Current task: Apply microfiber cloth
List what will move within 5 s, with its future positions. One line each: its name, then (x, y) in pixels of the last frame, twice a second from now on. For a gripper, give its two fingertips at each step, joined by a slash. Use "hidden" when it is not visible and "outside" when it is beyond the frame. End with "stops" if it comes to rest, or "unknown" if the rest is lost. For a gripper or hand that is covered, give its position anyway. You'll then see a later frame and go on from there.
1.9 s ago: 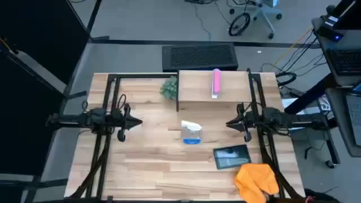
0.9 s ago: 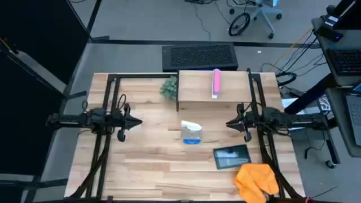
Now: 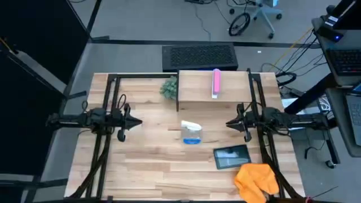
tablet with teal back: (232, 157) (232, 157) (232, 157) (232, 157) (232, 157) (232, 157) (232, 157) (232, 157) (232, 157) (223, 162) (215, 167)
left gripper: (143, 121)/(143, 122) (143, 121)/(143, 122) (143, 121)/(143, 122) (143, 117)/(143, 119) (151, 119)/(151, 121) (168, 129)/(168, 131) (186, 139)/(186, 141) (183, 133)/(183, 135) (179, 145)/(179, 147) (183, 159)/(183, 160) (187, 172)/(187, 174)
right gripper: (226, 123)/(226, 125) (226, 120)/(226, 123) (226, 118)/(226, 121) (227, 113)/(227, 115) (224, 113)/(224, 115) (212, 121)/(212, 123) (201, 129)/(201, 131) (192, 140)/(192, 142) (210, 140)/(211, 143) (210, 149)/(211, 157) (210, 157)/(211, 172)

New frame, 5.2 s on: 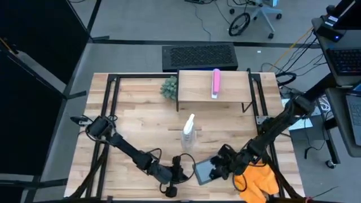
tablet with teal back: (212, 169) (212, 169) (207, 171) (207, 171) (207, 171) (206, 173) (206, 172) (213, 150) (218, 129) (217, 118) (216, 116)
left gripper: (189, 178)/(188, 179) (193, 176)/(192, 178) (192, 178)/(192, 179) (193, 178)/(192, 180) (193, 178)/(192, 180) (193, 179)/(192, 180) (192, 178)/(192, 180) (184, 152)/(184, 158) (178, 127)/(177, 138) (179, 113)/(177, 129) (186, 115)/(182, 130)
right gripper: (210, 161)/(211, 178) (221, 158)/(219, 174) (219, 160)/(217, 175) (222, 164)/(218, 175) (219, 160)/(216, 175) (216, 167)/(214, 174) (211, 171)/(212, 174) (218, 150)/(218, 152) (224, 130)/(224, 131) (223, 119)/(223, 120) (222, 117)/(222, 119)

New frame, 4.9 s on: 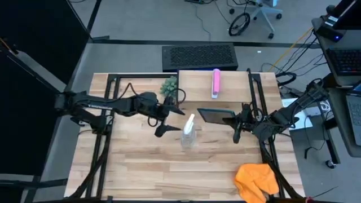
tablet with teal back: (217, 117) (214, 114) (211, 111) (208, 109) (206, 109) (209, 113) (219, 129) (219, 155) (211, 172) (206, 178) (206, 178)
left gripper: (186, 114)/(182, 130) (188, 116)/(183, 131) (191, 117)/(185, 133) (193, 119)/(186, 134) (192, 120)/(187, 133) (186, 116)/(182, 130) (173, 108)/(172, 123) (175, 136)/(173, 149) (188, 159)/(186, 170) (204, 164)/(200, 176) (208, 166)/(204, 176)
right gripper: (222, 118)/(222, 120) (219, 115)/(219, 117) (216, 113)/(216, 114) (213, 111)/(213, 112) (212, 111)/(211, 113) (215, 114)/(215, 116) (224, 128)/(225, 130) (223, 151)/(224, 153) (215, 167)/(216, 169) (209, 174)/(210, 175) (210, 172)/(213, 175)

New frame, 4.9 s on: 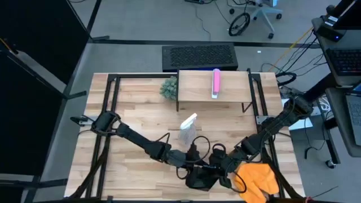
tablet with teal back: (206, 178) (206, 178) (206, 178) (207, 178) (208, 172) (209, 166) (209, 161) (208, 164) (209, 161) stops
orange microfiber cloth: (256, 183) (256, 183) (256, 183) (252, 182) (237, 178) (222, 173) (209, 170) (208, 177) (211, 166) (214, 164) (216, 162)
left gripper: (208, 165)/(204, 176) (206, 170)/(205, 173) (206, 171)/(205, 173) (206, 170)/(205, 173) (207, 165)/(206, 168) (208, 160)/(208, 163) (209, 156)/(209, 159) (208, 160)/(208, 162) (209, 157)/(209, 160) stops
right gripper: (209, 174)/(210, 175) (221, 168)/(228, 176) (246, 168)/(252, 183) (246, 175)/(251, 190) (233, 172)/(236, 182) (221, 169)/(222, 175) (210, 167)/(209, 170) (209, 175)/(209, 177) (212, 165)/(211, 167) (215, 163)/(214, 165) (218, 161)/(217, 162)

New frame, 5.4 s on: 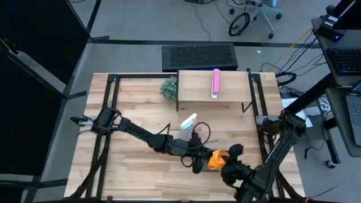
tablet with teal back: (211, 160) (209, 161) (208, 161) (208, 160) (207, 160) (206, 162) (206, 163) (210, 162) (221, 160) (212, 153) (205, 151)
orange microfiber cloth: (218, 160) (210, 170) (218, 171) (233, 171) (245, 171) stops
left gripper: (211, 154)/(210, 157) (210, 158)/(209, 160) (210, 158)/(209, 161) (210, 158)/(208, 161) (209, 159)/(208, 162) (208, 160)/(207, 163) (207, 162)/(206, 164) (206, 163)/(205, 167) (204, 166)/(203, 171) (203, 154)/(206, 161) (201, 152)/(204, 155)
right gripper: (221, 159)/(219, 161) (210, 167)/(208, 169) (219, 169)/(218, 171) (234, 171)/(232, 173) (244, 172)/(242, 174) (231, 170)/(230, 172) (219, 168)/(218, 170) (217, 165)/(216, 167) (232, 160)/(231, 162) (224, 154)/(223, 156) (216, 154)/(215, 156)

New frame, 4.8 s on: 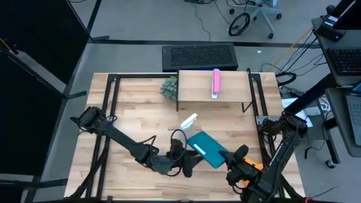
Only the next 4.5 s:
tablet with teal back: (208, 149) (201, 153) (200, 154) (199, 156) (198, 162) (197, 167) (197, 170) stops
orange microfiber cloth: (247, 171) (247, 171) (247, 171) (245, 173) (238, 176) (232, 179) (226, 178) (218, 172) (211, 166) (215, 161)
left gripper: (200, 152)/(204, 158) (203, 153)/(205, 151) (202, 156)/(204, 154) (202, 159)/(203, 158) (201, 163)/(201, 163) (200, 167)/(200, 169) stops
right gripper: (219, 151)/(218, 153) (210, 157)/(209, 160) (215, 171)/(215, 180) (219, 180)/(219, 191) (222, 181)/(223, 189) (226, 182)/(226, 186) (225, 180)/(225, 182) (219, 173)/(218, 175) (213, 166)/(212, 169) (218, 161)/(217, 163)

